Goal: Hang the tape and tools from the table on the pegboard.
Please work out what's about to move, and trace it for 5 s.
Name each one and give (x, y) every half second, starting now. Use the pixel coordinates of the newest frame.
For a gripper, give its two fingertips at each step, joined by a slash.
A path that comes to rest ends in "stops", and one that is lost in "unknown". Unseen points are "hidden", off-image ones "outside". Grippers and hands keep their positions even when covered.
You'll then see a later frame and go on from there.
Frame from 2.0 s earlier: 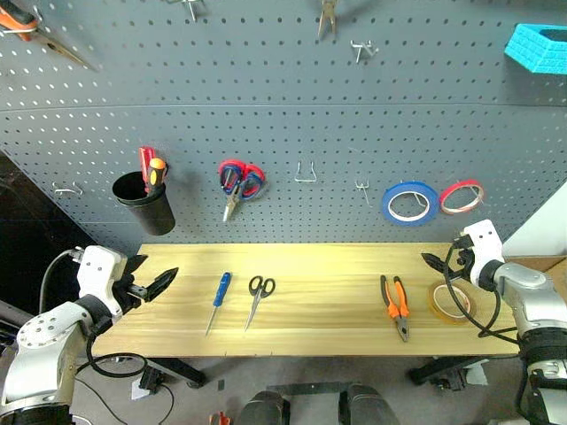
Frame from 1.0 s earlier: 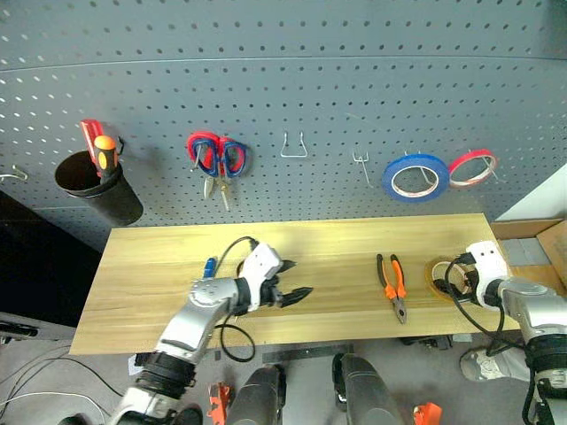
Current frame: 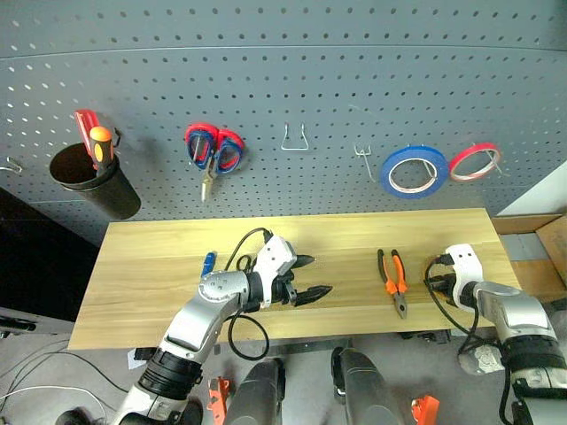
yellow tape roll: (448, 275) (405, 237) (375, 168) (347, 169) (354, 166) (349, 167) (344, 165) (347, 166) (346, 165) (353, 167) (359, 166)
orange and black pliers: (393, 282) (388, 277) (390, 279) (386, 277) (387, 279) (385, 277) (384, 275) (387, 268) (301, 159) (279, 84) (269, 78)
left gripper: (315, 259)/(333, 287) (290, 212)/(312, 238) (273, 199)/(299, 224) (268, 196)/(297, 220) (280, 226)/(303, 255) (287, 282)/(302, 315) (286, 280)/(303, 313) (283, 266)/(302, 298) (235, 187)/(270, 207) (219, 181)/(259, 196) (207, 185)/(250, 197)
right gripper: (425, 282)/(439, 278) (386, 260)/(395, 251) (349, 196)/(360, 185) (323, 187)/(335, 180) (346, 246)/(371, 220) (377, 282)/(403, 270) (379, 282)/(396, 278) (386, 280)/(398, 274) (307, 198)/(326, 175) (271, 120)/(301, 99) (258, 106)/(289, 93)

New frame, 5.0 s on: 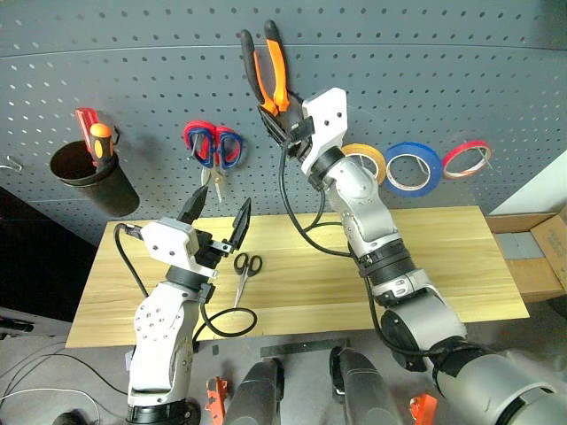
orange and black pliers: (269, 78) (273, 98) (276, 119) (277, 120) (277, 120) (276, 120) (281, 120) (284, 121) (289, 125) (289, 127) (285, 128)
black-handled scissors: (245, 277) (245, 278) (245, 278) (245, 278) (245, 278) (245, 279) (240, 236) (231, 205) (214, 175) (222, 176) (222, 174)
left gripper: (207, 185)/(250, 197) (205, 198)/(246, 209) (204, 214)/(241, 224) (215, 274)/(246, 282) (230, 284)/(256, 286) (236, 285)/(247, 286) (235, 245)/(243, 246) (227, 215)/(235, 217) (213, 188)/(221, 189) (221, 188)/(228, 189) (225, 183)/(234, 185)
right gripper: (258, 106)/(289, 93) (277, 137)/(311, 118) (298, 174)/(335, 147) (294, 287)/(312, 251) (294, 294)/(313, 259) (296, 293)/(314, 259) (292, 272)/(310, 237) (283, 251)/(301, 212) (276, 218)/(298, 174) (273, 212)/(297, 167) (272, 210)/(296, 165)

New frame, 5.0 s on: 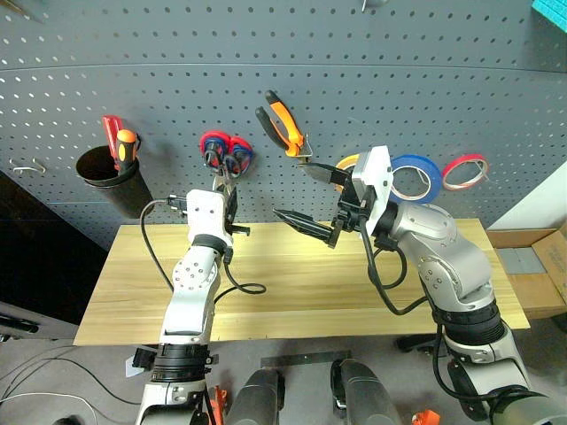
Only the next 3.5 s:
yellow tape roll: (360, 176) (359, 175) (358, 172) (361, 172) (370, 173) stops
blue screwdriver: hidden (208, 282) (207, 280) (204, 267) (103, 101) (67, 75) (81, 115) (96, 156)
left gripper: (225, 183)/(234, 185) (194, 250)/(217, 250) (198, 273)/(213, 274) (198, 265)/(209, 267) (93, 104)/(115, 105) (69, 80)/(97, 82) (108, 135)/(143, 141) (148, 189)/(189, 200)
right gripper: (272, 210)/(296, 165) (273, 246)/(294, 202) (275, 254)/(295, 211) (270, 248)/(289, 203) (232, 221)/(250, 168) (242, 225)/(260, 175) (271, 242)/(288, 198) (299, 259)/(315, 220)

